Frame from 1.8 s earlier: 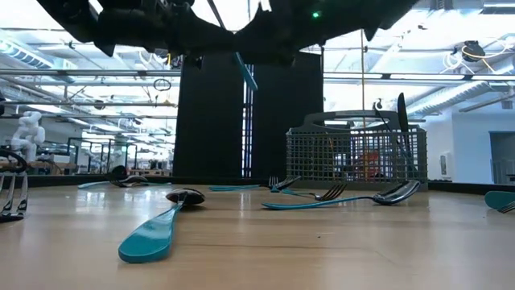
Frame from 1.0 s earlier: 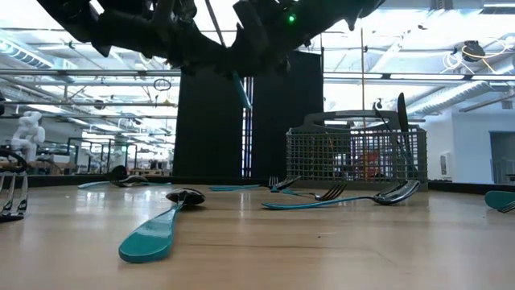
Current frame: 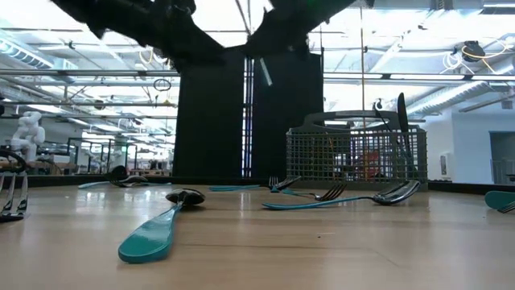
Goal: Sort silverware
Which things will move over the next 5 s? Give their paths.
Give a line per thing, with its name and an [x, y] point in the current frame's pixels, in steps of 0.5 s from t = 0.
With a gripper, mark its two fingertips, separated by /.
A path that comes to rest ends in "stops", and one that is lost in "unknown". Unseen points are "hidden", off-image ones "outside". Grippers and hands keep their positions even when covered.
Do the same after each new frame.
teal-handled knife: [251, 34] [305, 65] [360, 97] [404, 126] [406, 137] stops
robot's left gripper: [224, 61]/[223, 50] [170, 67]/[170, 57] [175, 69]/[176, 58] [175, 66]/[175, 53] [175, 65]/[175, 53] [175, 68]/[175, 57] [176, 88]/[175, 78] [137, 61]/[118, 29] outside outside outside
robot's right gripper: [245, 53]/[245, 54] [323, 67]/[324, 67] [379, 87]/[380, 87] [394, 120]/[398, 120] [386, 117]/[398, 114] [333, 56]/[338, 62] [284, 25]/[281, 41] [281, 23]/[272, 41] [281, 31]/[273, 47] [281, 40]/[274, 55] [279, 51]/[273, 64]

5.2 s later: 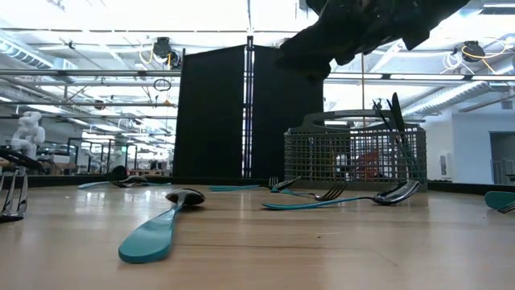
teal-handled knife: hidden hidden hidden [165, 52] [183, 69] [201, 83] [214, 84] [215, 81] [212, 81] [288, 59] [352, 48]
robot's left gripper: outside outside [39, 118]/[35, 119] [160, 60]/[159, 60] [192, 72]/[192, 71] [223, 73]/[224, 71] [231, 81]/[232, 80] [231, 78]/[232, 77] [231, 85]/[234, 75] [211, 61]/[212, 49] [166, 14]/[159, 1]
robot's right gripper: [279, 51]/[273, 64] [279, 51]/[273, 64] [279, 51]/[273, 63] [275, 41]/[270, 55] [268, 27]/[261, 16] [254, 36]/[249, 19] [247, 79]/[241, 62] [232, 91]/[226, 75] [235, 87]/[235, 86] [290, 51]/[290, 51] [352, 62]/[352, 62]

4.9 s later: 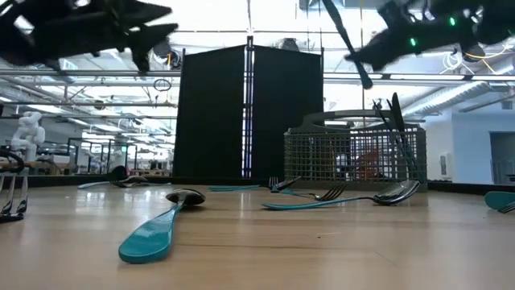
teal-handled knife: [348, 42] [372, 74] [387, 101] [398, 126] [402, 136] stops
robot's left gripper: [177, 22]/[171, 8] [159, 12]/outside [159, 11]/outside [159, 11]/outside [159, 11]/outside [163, 21]/[158, 8] [172, 78]/[169, 67] [173, 56]/[167, 42] [202, 76]/[197, 64] [199, 22]/[183, 5] [203, 63]/[193, 51]
robot's right gripper: [345, 57]/[345, 57] [374, 85]/[375, 85] [379, 97]/[379, 97] [377, 103]/[381, 102] [372, 71]/[379, 70] outside outside/[296, 0] [301, 26]/[294, 34] [308, 27]/[302, 41] [489, 97]/[491, 114] outside

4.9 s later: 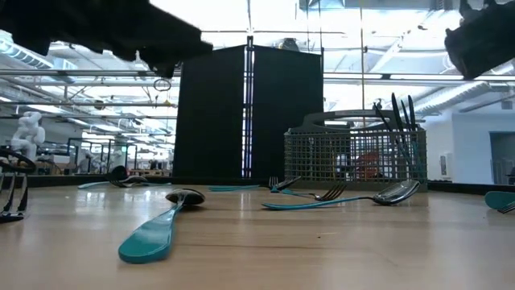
teal-handled fork: [512, 206] [512, 206] [512, 206] [512, 206] [513, 209] hidden hidden [352, 55] [353, 103] [365, 122] [378, 142]
robot's left gripper: [208, 46]/[198, 32] [207, 48]/[197, 32] [191, 15]/outside [189, 14]/outside [189, 16]/outside [190, 16]/outside [205, 27]/[192, 9] [224, 33]/[217, 23] [234, 56]/[228, 50] [237, 68]/[234, 62] [237, 69]/[234, 63]
robot's right gripper: outside outside outside outside outside outside [369, 9]/[369, 9] [334, 53]/[334, 53] [344, 101]/[344, 101] [351, 117]/[353, 117] [351, 100]/[358, 99]

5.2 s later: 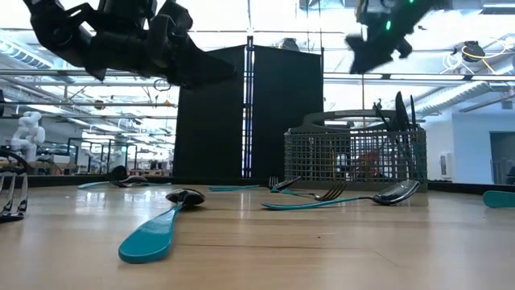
teal-handled fork: [315, 193] [315, 193] [315, 193] [315, 193] [315, 193] [315, 193] [319, 192] [344, 184] [323, 84] [328, 17] [353, 66]
robot's left gripper: [236, 75]/[234, 69] [233, 92]/[232, 87] [232, 96]/[231, 92] [234, 90]/[232, 86] [232, 122]/[233, 120] [228, 133]/[228, 132] [227, 135]/[228, 133] [228, 135]/[228, 133] [227, 135]/[228, 133] [225, 139]/[225, 138] [211, 113]/[212, 111]
robot's right gripper: [349, 74]/[356, 74] [346, 18]/[347, 31] outside [413, 136]/[412, 142] [290, 146]/[295, 151] [300, 174]/[306, 175] [310, 200]/[317, 200] [341, 187]/[341, 187] [320, 87]/[320, 87] [324, 18]/[324, 18] [353, 62]/[353, 62]

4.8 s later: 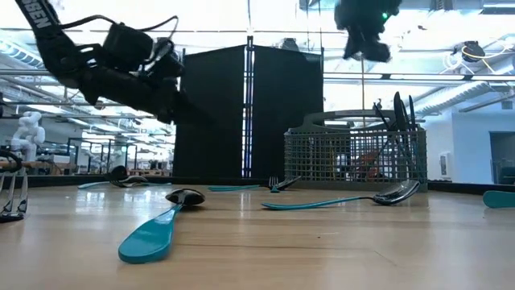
teal-handled fork: [348, 58] [362, 79] [372, 101] [370, 128] [366, 148] stops
teal-handled fork: [141, 184] [141, 184] [141, 184] [141, 184] [141, 184] [141, 184] [141, 184] [141, 184] [141, 184] [141, 184] [183, 160]
teal-handled spoon: [113, 182] [113, 182] [113, 182] [113, 182] [113, 182] [113, 182] [113, 182] [113, 182] [113, 182] [113, 182] [100, 181]
robot's left gripper: [213, 121]/[214, 119] [213, 103]/[214, 101] [217, 82]/[216, 78] [218, 78]/[216, 74] [217, 77]/[215, 74] [214, 92]/[214, 88] [185, 128]/[191, 128] [146, 167]/[153, 169] [137, 179]/[144, 181] [136, 189]/[140, 191] [175, 169]/[175, 169]
robot's right gripper: [344, 58]/[344, 58] [370, 69]/[370, 69] [373, 99]/[373, 99] [378, 111]/[373, 111] [371, 85]/[365, 82] [296, 40]/[297, 43] [263, 100]/[264, 103] [261, 118]/[263, 119] stops

